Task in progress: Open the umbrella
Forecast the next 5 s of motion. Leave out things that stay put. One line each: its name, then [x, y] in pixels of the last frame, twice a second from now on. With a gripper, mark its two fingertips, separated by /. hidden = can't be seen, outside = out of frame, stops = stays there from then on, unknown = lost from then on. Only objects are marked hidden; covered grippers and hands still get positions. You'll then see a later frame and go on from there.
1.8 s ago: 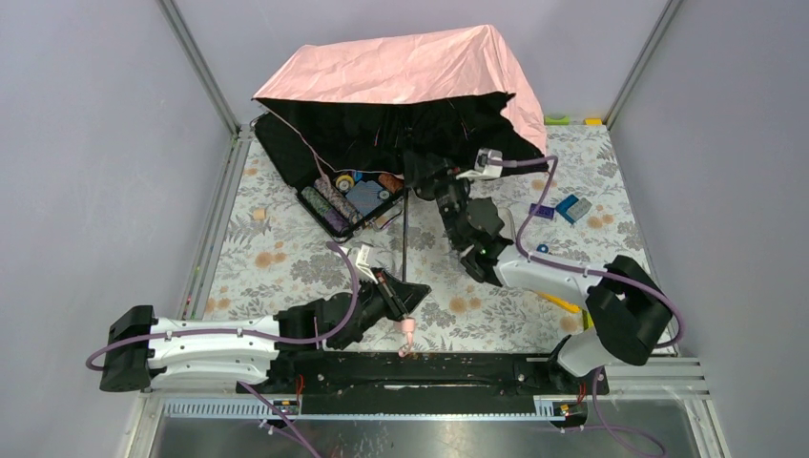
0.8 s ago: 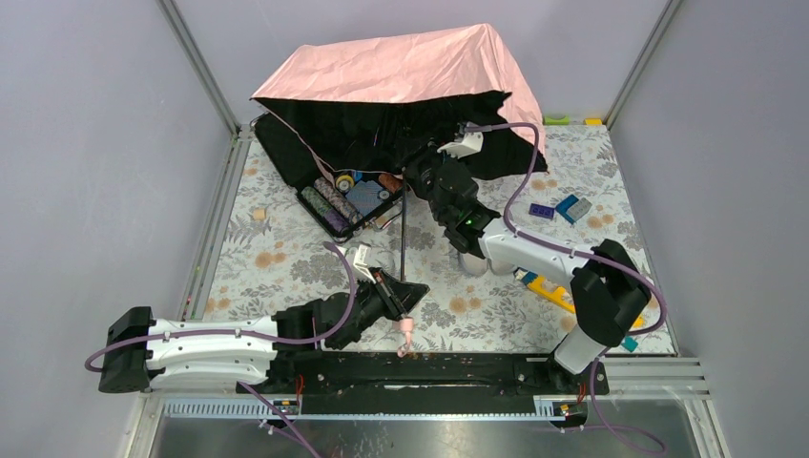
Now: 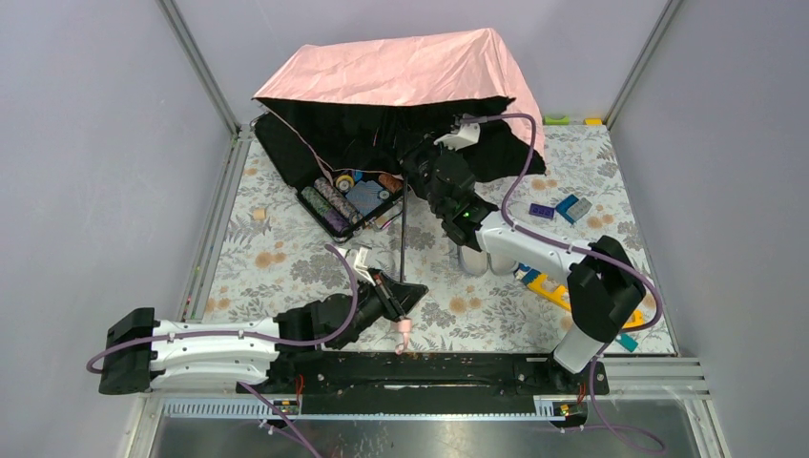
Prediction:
pink umbrella with black lining: [404, 113] [393, 93] [392, 86] [392, 86] [426, 79] [430, 80] [421, 87] [414, 95] [411, 99] [427, 106] [469, 116]
robot's left gripper: [426, 288]/[427, 288] [427, 284]/[428, 284] [429, 279]/[430, 279] [426, 280]/[427, 280] [441, 278]/[442, 279] [444, 286]/[445, 287] [431, 302]/[432, 303] [428, 300]/[429, 301] [425, 299]/[426, 299] [421, 306]/[423, 307] [442, 306]/[443, 307]
robot's right gripper: [402, 128]/[408, 131] [392, 110]/[400, 112] [387, 97]/[395, 98] [383, 97]/[391, 98] [413, 68]/[421, 70] [415, 71]/[423, 72] [413, 88]/[420, 90] [407, 85]/[415, 87] [399, 88]/[408, 89] [403, 105]/[412, 106] [460, 96]/[467, 99]

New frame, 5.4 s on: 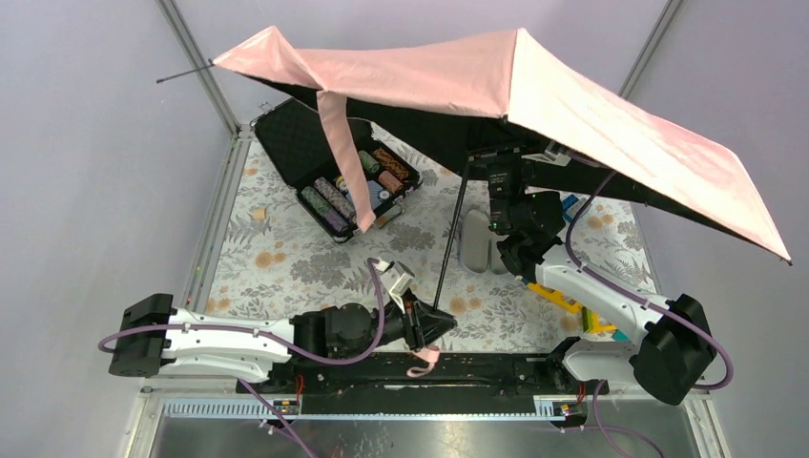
pink umbrella with black lining: [503, 130] [487, 162] [489, 165] [492, 168] [496, 171] [484, 164] [447, 146] stops
robot's left gripper: [453, 317]/[456, 321] [450, 308]/[470, 327] [459, 317]/[473, 328] [462, 326]/[469, 333] [461, 329]/[468, 336] [462, 336]/[463, 337] [453, 326]/[454, 327] stops
robot's right gripper: [472, 107]/[478, 109] [456, 128]/[461, 129] [459, 125]/[463, 126] [468, 125]/[471, 126] [475, 123]/[479, 124] [475, 134]/[479, 135] [452, 162]/[468, 163] [430, 137]/[441, 139] [418, 138]/[428, 140] stops

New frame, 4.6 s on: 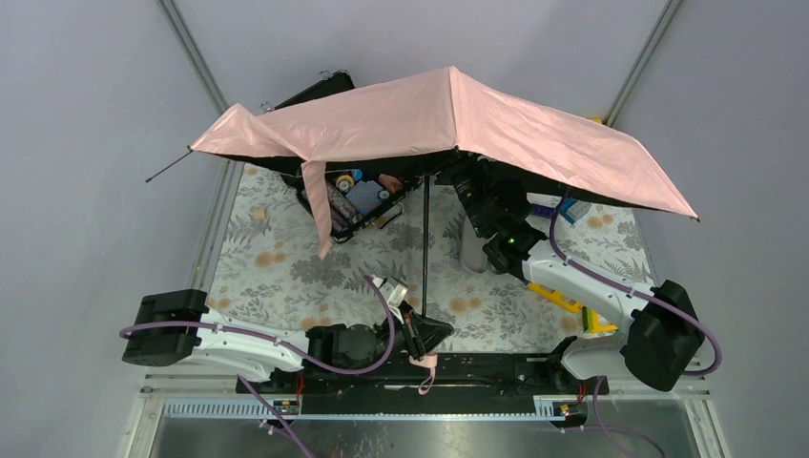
pink umbrella with black lining: [446, 147] [441, 141] [439, 127] [436, 100] [427, 91] [423, 92] [427, 97] [474, 115] [496, 124] [466, 151] [451, 172]
robot's left gripper: [452, 325]/[453, 326] [452, 326]/[453, 326] [452, 326]/[453, 327] [461, 315]/[462, 316] [462, 311]/[464, 312] [470, 307]/[472, 308] [462, 307]/[465, 308] [452, 309]/[454, 311] [453, 306]/[455, 308] [419, 285]/[450, 307] [367, 265]/[400, 276]
robot's right gripper: [419, 136]/[429, 138] [422, 134]/[427, 135] [418, 120]/[424, 121] [419, 81]/[426, 82] [412, 75]/[420, 76] [408, 75]/[416, 77] [416, 88]/[423, 89] [438, 144]/[465, 145] [437, 186]/[440, 186] [426, 173]/[429, 173] [409, 178]/[436, 170]

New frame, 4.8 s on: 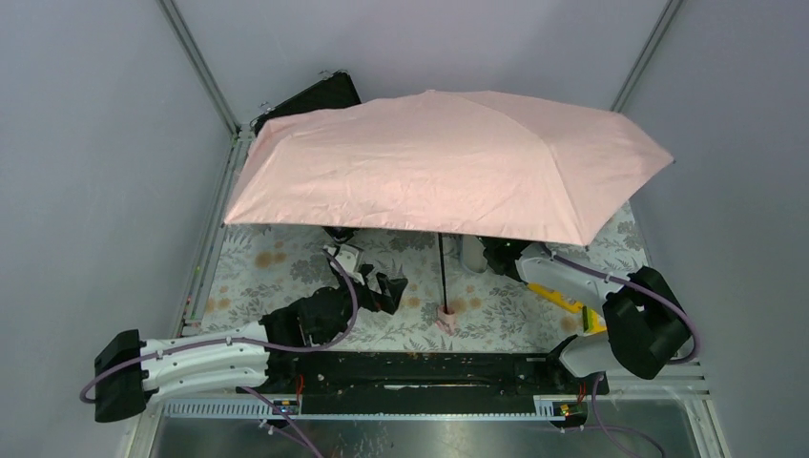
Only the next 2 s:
pink umbrella with black lining: [445, 170] [465, 176] [507, 175] [533, 171] [533, 171]
robot's left gripper: [373, 266]/[406, 279] [349, 258]/[382, 264] [313, 255]/[345, 248] [269, 236]/[302, 224] [247, 251]/[287, 241]
robot's right gripper: [414, 177]/[431, 172] [423, 203]/[454, 194] [480, 230]/[512, 231] [526, 225]/[565, 228] [546, 229]/[588, 232]

